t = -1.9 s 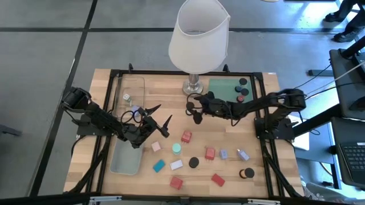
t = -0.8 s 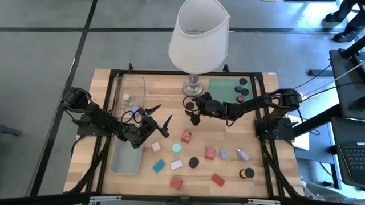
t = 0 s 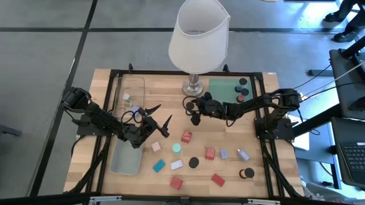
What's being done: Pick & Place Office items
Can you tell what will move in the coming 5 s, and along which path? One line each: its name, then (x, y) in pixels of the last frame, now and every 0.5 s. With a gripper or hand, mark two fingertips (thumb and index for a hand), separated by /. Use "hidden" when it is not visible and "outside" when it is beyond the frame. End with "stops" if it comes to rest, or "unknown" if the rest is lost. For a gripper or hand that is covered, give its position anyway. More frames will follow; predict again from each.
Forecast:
white bottle with black cap: (189, 108) (189, 108) (189, 106) (209, 95) (222, 88) (222, 86) (217, 84) stops
robot's right gripper: (187, 109)/(191, 101) (187, 108)/(191, 102) (187, 106)/(191, 100) (206, 92)/(212, 86) (220, 87)/(227, 83) (219, 83)/(226, 80) (214, 81)/(221, 78) (212, 81)/(220, 78) (210, 80)/(221, 75) (204, 125)/(201, 113) (201, 141)/(198, 126)

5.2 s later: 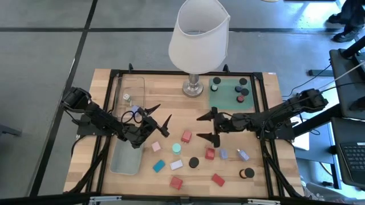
blue bottle with black cap: (194, 162) (194, 162) (194, 162) (194, 162) (194, 162) (194, 162) (194, 162) (194, 162) (193, 160) (193, 148) (201, 128)
robot's left gripper: (161, 105)/(171, 114) (161, 107)/(171, 117) (161, 110)/(171, 120) (161, 110)/(171, 121) (162, 111)/(172, 121) stops
robot's right gripper: (196, 135)/(197, 120) (196, 133)/(197, 119) (199, 143)/(197, 132) (199, 154)/(194, 139) (194, 169)/(188, 153) (195, 170)/(189, 155) (195, 171)/(189, 156) (194, 171)/(188, 157) (192, 168)/(189, 159) (190, 146)/(190, 138) (204, 111)/(208, 103)

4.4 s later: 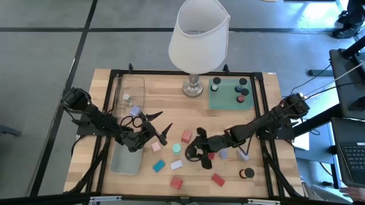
blue bottle with black cap: (192, 152) (200, 132) (208, 111) (216, 91) (216, 93) stops
human hand: (344, 195)/(339, 190) (345, 197)/(341, 192) (345, 199)/(343, 195) (346, 202)/(344, 197) (345, 201)/(343, 197) (345, 201)/(343, 197) stops
robot's left gripper: (163, 112)/(172, 123) (163, 113)/(172, 124) (163, 114)/(172, 125) (163, 114)/(172, 125) (163, 114)/(172, 125) (163, 114)/(172, 125) (163, 114)/(172, 125) (163, 114)/(172, 126) (163, 114)/(172, 126) (171, 123)/(176, 137) (176, 146)/(174, 160)
robot's right gripper: (188, 155)/(188, 147) (201, 116)/(205, 108) (211, 94)/(216, 89) (212, 89)/(218, 85) (213, 90)/(219, 87) (212, 92)/(218, 88) (211, 93)/(217, 90) (210, 93)/(216, 89) (211, 89)/(218, 84) (206, 129)/(205, 118) (206, 136)/(204, 123)

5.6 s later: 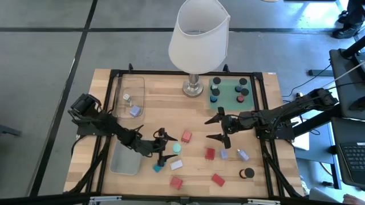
mint green bottle: (177, 149) (177, 148) (183, 143) (193, 130) (198, 114) stops
robot's left gripper: (178, 141)/(178, 155) (179, 139)/(179, 151) (183, 146)/(182, 154) (196, 118)/(199, 125) (200, 109)/(203, 115) (198, 108)/(202, 114) (198, 107)/(203, 116) (186, 109)/(190, 119) (171, 119)/(176, 128) (169, 117)/(174, 124) (169, 115)/(174, 123)
robot's right gripper: (206, 136)/(204, 124) (206, 136)/(205, 124) (206, 137)/(205, 124) (206, 135)/(205, 123) (206, 135)/(205, 122) (206, 135)/(205, 122) (206, 135)/(205, 122) (206, 125)/(209, 113) (199, 121)/(204, 108) (198, 115)/(202, 103) (195, 115)/(200, 103)

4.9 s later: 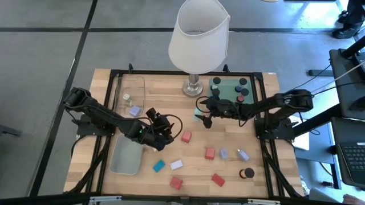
mint green bottle: (198, 113) (198, 113) (199, 111) (205, 105) (223, 92) (228, 87) stops
robot's right gripper: (195, 115)/(200, 103) (195, 113)/(199, 104) (195, 111)/(198, 105) (200, 104)/(203, 98) (223, 90)/(228, 85) (228, 83)/(235, 81) (226, 80)/(233, 79) (223, 80)/(230, 79) (221, 79)/(232, 76) (212, 111)/(216, 103) (214, 132)/(217, 122)

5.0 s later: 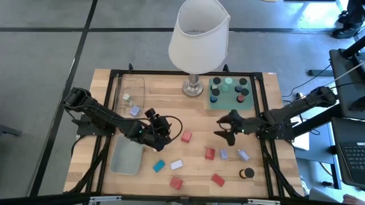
red charger plug: (186, 137) (186, 137) (186, 137) (186, 137) (186, 137) (186, 137) (178, 121) (171, 109) hidden hidden hidden
robot's left gripper: (168, 117)/(172, 123) (174, 124)/(177, 131) (182, 126)/(188, 134) (184, 128)/(192, 136) (184, 131)/(192, 139) (185, 131)/(191, 140) (188, 132)/(192, 138) (158, 97)/(165, 102) (129, 88)/(137, 89) (130, 96)/(138, 97) (130, 94)/(139, 96)
robot's right gripper: (214, 132)/(217, 122) (215, 145)/(217, 134) (215, 146)/(217, 135) (215, 147)/(216, 135) (216, 147)/(216, 135) (215, 147)/(216, 135) (215, 146)/(216, 133) stops

